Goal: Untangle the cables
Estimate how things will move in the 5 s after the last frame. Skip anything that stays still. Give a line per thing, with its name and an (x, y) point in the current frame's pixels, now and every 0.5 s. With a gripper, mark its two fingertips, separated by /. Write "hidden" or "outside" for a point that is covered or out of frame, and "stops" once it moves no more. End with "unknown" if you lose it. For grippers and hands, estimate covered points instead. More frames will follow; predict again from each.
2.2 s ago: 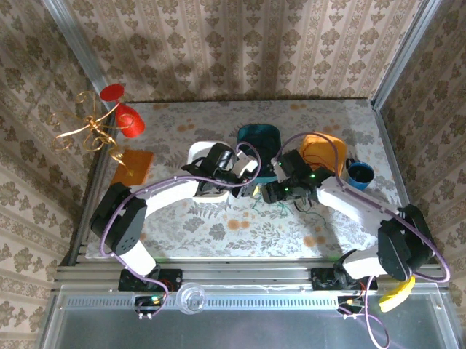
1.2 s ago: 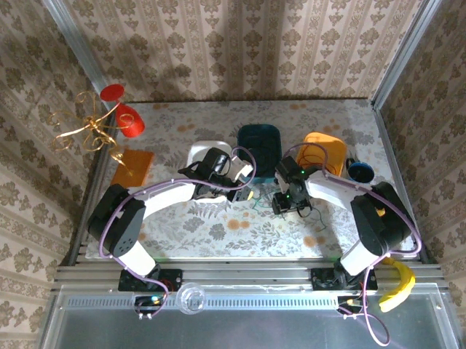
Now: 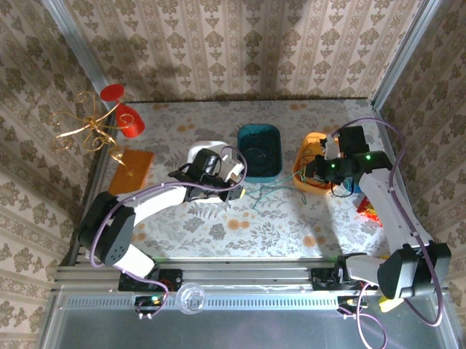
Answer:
long green cable: (273, 185) (245, 126) (232, 104) (226, 118) (211, 126) (197, 135) (195, 141) (201, 147) (208, 153) (214, 156) (218, 154)
robot's left gripper: (243, 192)/(243, 192) (193, 139)/(193, 139) (170, 118)/(170, 118) (168, 145)/(168, 145) (160, 171)/(160, 171) (152, 171)/(153, 171) (146, 157)/(147, 157) (156, 177)/(156, 177) (181, 179)/(181, 179) (199, 178)/(199, 178) (212, 182)/(212, 182)
robot's right gripper: (306, 174)/(306, 174) (331, 167)/(332, 167) (336, 168)/(337, 168) (332, 168)/(333, 168) (325, 170)/(326, 170) (321, 169)/(322, 169) (321, 168)/(321, 168) (321, 168)/(321, 168) (320, 168)/(320, 168) (312, 171)/(313, 171) (305, 171)/(305, 171)

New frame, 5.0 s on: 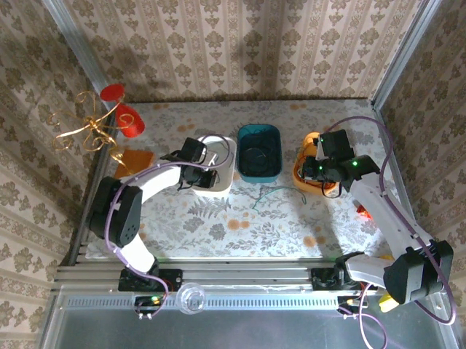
short green cable: (300, 171) (294, 168) (278, 169) (265, 176) (250, 161) (238, 152) (227, 154) (217, 156) (211, 158) stops
robot's left gripper: (213, 182)/(213, 182) (209, 161)/(222, 165) (241, 151)/(253, 161) (266, 161)/(266, 161) (247, 155)/(248, 155) (195, 133)/(195, 133) (194, 147)/(199, 146) (191, 140)/(210, 139) (179, 156)/(194, 151) (182, 154)/(190, 148) (186, 158)/(193, 153)
robot's right gripper: (305, 171)/(305, 171) (302, 172)/(303, 172) (280, 178)/(280, 178) (269, 181)/(270, 181) (276, 172)/(277, 172) (273, 170)/(285, 172) (274, 184)/(286, 184) (267, 196)/(280, 194) (267, 198)/(279, 195) (269, 199)/(281, 196) (271, 199)/(283, 196)

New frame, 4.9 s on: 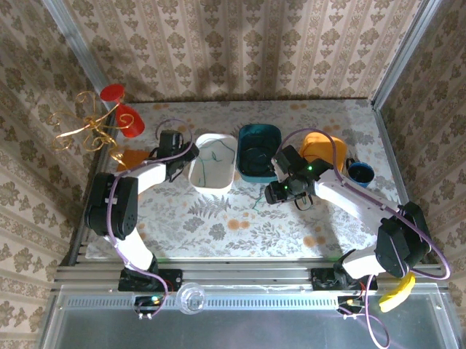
long green cable: (213, 155) (208, 147) (213, 148) (213, 151) stops
short green cable: (211, 158) (209, 160) (212, 161) (211, 167) (212, 169) (214, 169) (218, 168) (216, 172) stops
white plastic bin: (213, 164) (213, 152) (218, 156) (217, 159) stops
robot's left gripper: (186, 156)/(194, 150) (189, 155)/(190, 154) (193, 149)/(193, 149) (193, 155)/(194, 155) (194, 155)/(197, 154) (196, 154)/(197, 154) (204, 149)/(205, 149) (199, 144)/(218, 147) (245, 178)/(256, 194) (253, 199)/(260, 213) (257, 209)/(258, 210)
robot's right gripper: (270, 198)/(282, 196) (272, 198)/(284, 195) (272, 198)/(284, 195) (272, 198)/(284, 195) (272, 198)/(284, 195) (272, 198)/(284, 196) (273, 200)/(284, 197) (271, 202)/(283, 198) (293, 182)/(306, 184) (296, 184)/(308, 188) (296, 188)/(308, 192)

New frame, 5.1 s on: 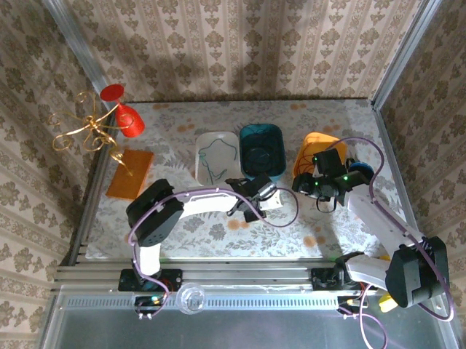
green cable: (278, 193) (279, 183) (273, 168) (266, 164) (257, 150) (236, 138) (218, 149) (215, 159) stops
robot's left gripper: (258, 209)/(258, 210) (254, 195)/(254, 196) (232, 166)/(233, 167) (232, 173)/(232, 174) (230, 169)/(230, 170) (214, 163)/(214, 163) (198, 181)/(198, 181) (189, 172)/(208, 167) (170, 161)/(197, 158) (111, 187)/(138, 178) (118, 187)/(144, 180)
robot's right gripper: (296, 187)/(308, 191) (319, 180)/(331, 188) (323, 179)/(335, 188) (299, 169)/(312, 174) (287, 160)/(307, 165) (302, 154)/(322, 162) (299, 160)/(320, 169) (299, 161)/(320, 169) (314, 163)/(339, 173) (332, 172)/(358, 179) (315, 166)/(341, 167)

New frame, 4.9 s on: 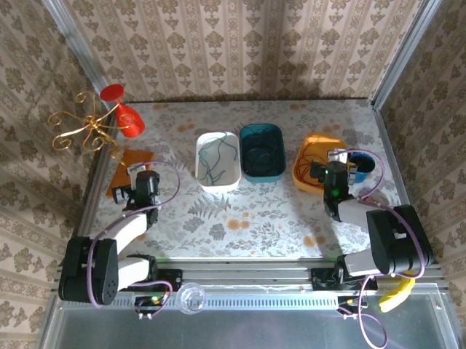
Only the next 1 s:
robot's left gripper: (118, 187)/(144, 181) (123, 175)/(148, 169) (135, 167)/(160, 165)

